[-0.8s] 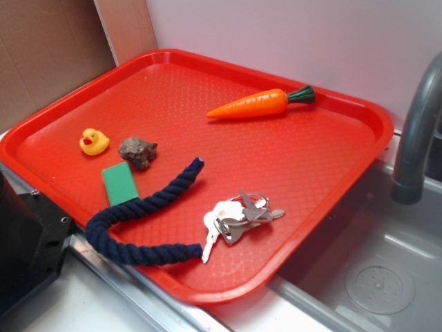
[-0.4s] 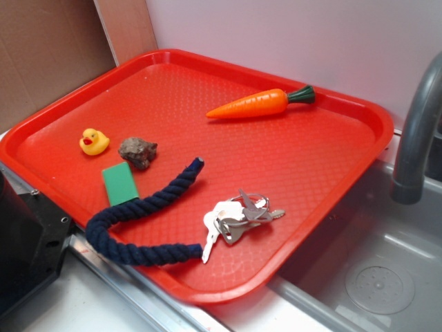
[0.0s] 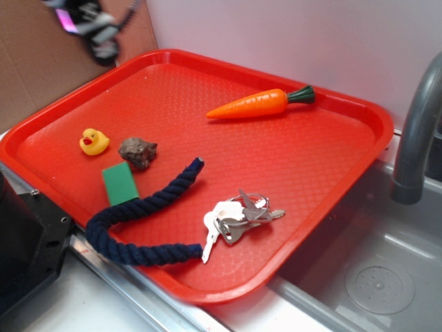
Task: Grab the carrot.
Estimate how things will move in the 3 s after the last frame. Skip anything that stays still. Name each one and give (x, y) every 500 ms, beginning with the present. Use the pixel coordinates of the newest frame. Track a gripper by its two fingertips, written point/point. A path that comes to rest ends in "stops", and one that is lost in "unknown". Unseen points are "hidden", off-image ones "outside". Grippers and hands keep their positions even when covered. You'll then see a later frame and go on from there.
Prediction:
orange toy carrot: (261, 104) (261, 104) (262, 105) (263, 109) (224, 84) (155, 44) (64, 1)
robot's right gripper: (101, 53)/(125, 74) (226, 81)/(246, 108) (261, 93)/(280, 118) (272, 108)/(288, 137) (262, 114)/(275, 134) (174, 46)/(191, 59) outside

